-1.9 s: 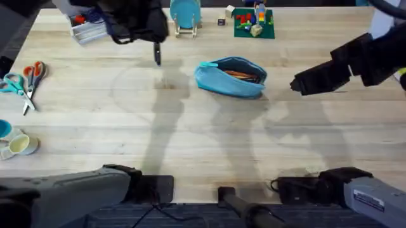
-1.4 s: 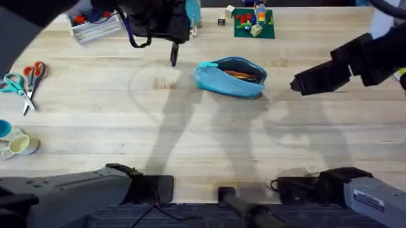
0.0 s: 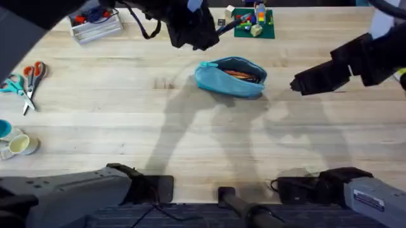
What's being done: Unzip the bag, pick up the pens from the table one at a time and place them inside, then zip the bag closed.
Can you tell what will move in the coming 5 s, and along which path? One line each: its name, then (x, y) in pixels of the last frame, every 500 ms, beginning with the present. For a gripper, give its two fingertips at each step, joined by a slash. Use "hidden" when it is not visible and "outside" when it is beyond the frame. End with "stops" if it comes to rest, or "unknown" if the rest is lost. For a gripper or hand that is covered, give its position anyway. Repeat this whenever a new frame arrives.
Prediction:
dark pen: (226, 28) (232, 24) (236, 29) (241, 43) (245, 50) (245, 50) (246, 53) (245, 60) (242, 66) (241, 73) (240, 75)
robot's left gripper: (217, 36)/(217, 36) (227, 29)/(227, 29) (228, 34)/(228, 34) (235, 49)/(235, 49) (237, 55)/(237, 55) (238, 54)/(238, 54) (239, 59)/(239, 59) (241, 61)/(241, 61) (238, 68)/(238, 68) (236, 58)/(238, 79) (236, 56)/(239, 81)

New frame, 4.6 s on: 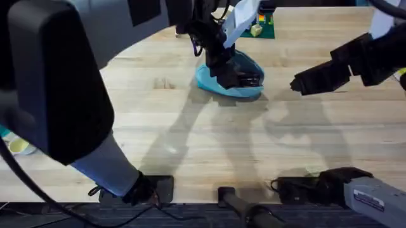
robot's left gripper: (236, 56)/(239, 81) (236, 55)/(239, 81) (238, 39)/(242, 68) (224, 35)/(231, 68) (186, 30)/(199, 56) (169, 20)/(185, 44) (169, 20)/(180, 48) (169, 32)/(177, 55) (169, 36)/(177, 57) stops
robot's right gripper: (293, 83)/(323, 67) (293, 83)/(323, 67) (293, 83)/(323, 67) (293, 83)/(323, 67) (293, 83)/(323, 67) (293, 83)/(323, 67) (293, 83)/(323, 67) (293, 83)/(323, 67) (293, 83)/(323, 67) (293, 82)/(322, 66) (291, 74)/(321, 61)

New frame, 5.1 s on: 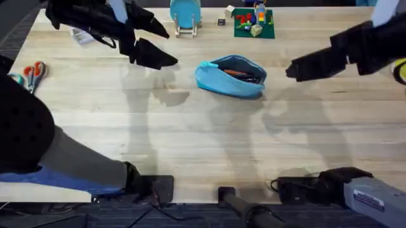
robot's right gripper: (289, 70)/(320, 57) (282, 61)/(310, 46) (250, 61)/(273, 40) (228, 65)/(244, 34) (220, 77)/(227, 40) (212, 78)/(216, 44) (207, 78)/(210, 48) (203, 79)/(206, 53) (201, 78)/(203, 54) (201, 76)/(204, 56) (202, 70)/(203, 62)

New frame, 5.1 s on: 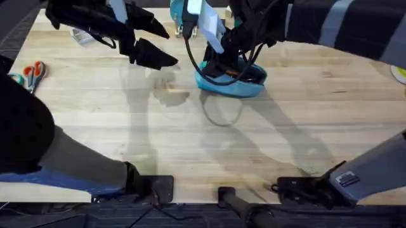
robot's left gripper: (169, 37)/(177, 57) (169, 37)/(177, 57) (169, 37)/(177, 57) (169, 37)/(177, 57) (169, 37)/(177, 57) (169, 34)/(177, 55) (179, 35)/(186, 58) (180, 39)/(186, 61) (186, 49)/(188, 73) (193, 55)/(193, 81) (202, 56)/(202, 81)
robot's right gripper: (202, 69)/(203, 63) (203, 66)/(203, 66) (203, 66)/(203, 66) (211, 70)/(211, 70) (211, 67)/(212, 67) stops

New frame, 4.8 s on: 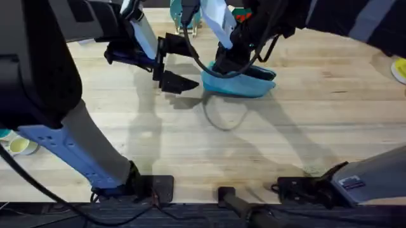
blue zippered pencil bag: (239, 80) (239, 80) (239, 80) (239, 80) (239, 80) (239, 80) (241, 80) (251, 81) (264, 82) (278, 82) (264, 82)
robot's left gripper: (198, 57)/(198, 81) (209, 58)/(207, 83) (209, 60)/(207, 85) (209, 60)/(208, 83) (209, 60)/(208, 83) (209, 71)/(209, 71) (209, 71)/(209, 71) (215, 71)/(215, 71) (213, 71)/(213, 71) stops
robot's right gripper: (213, 66)/(213, 66) (213, 66)/(213, 66) (213, 66)/(213, 66) (213, 66)/(213, 66) (213, 66)/(213, 66) (213, 67)/(213, 67) (216, 67)/(216, 67) (229, 71)/(229, 71) (240, 69)/(240, 69) (259, 66)/(259, 65) (244, 67)/(244, 67)

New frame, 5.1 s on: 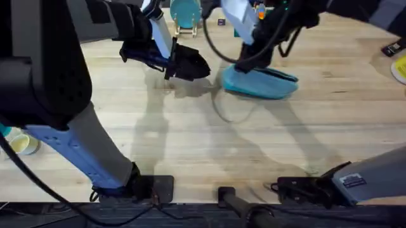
blue zippered pencil bag: (259, 82) (250, 82) stops
robot's left gripper: (210, 70)/(210, 70) (210, 71)/(210, 71) (210, 71)/(210, 71) (209, 62)/(209, 82) (209, 61)/(209, 84) (209, 61)/(209, 84) (203, 60)/(203, 82) (190, 53)/(193, 73) stops
robot's right gripper: (237, 66)/(237, 66) (227, 70)/(229, 64) (224, 79)/(232, 51) (229, 57)/(241, 20) (238, 54)/(257, 18) (237, 51)/(262, 22) (235, 55)/(264, 34) (218, 58)/(245, 40) (213, 66)/(239, 49) (213, 68)/(240, 51) (213, 67)/(235, 53)

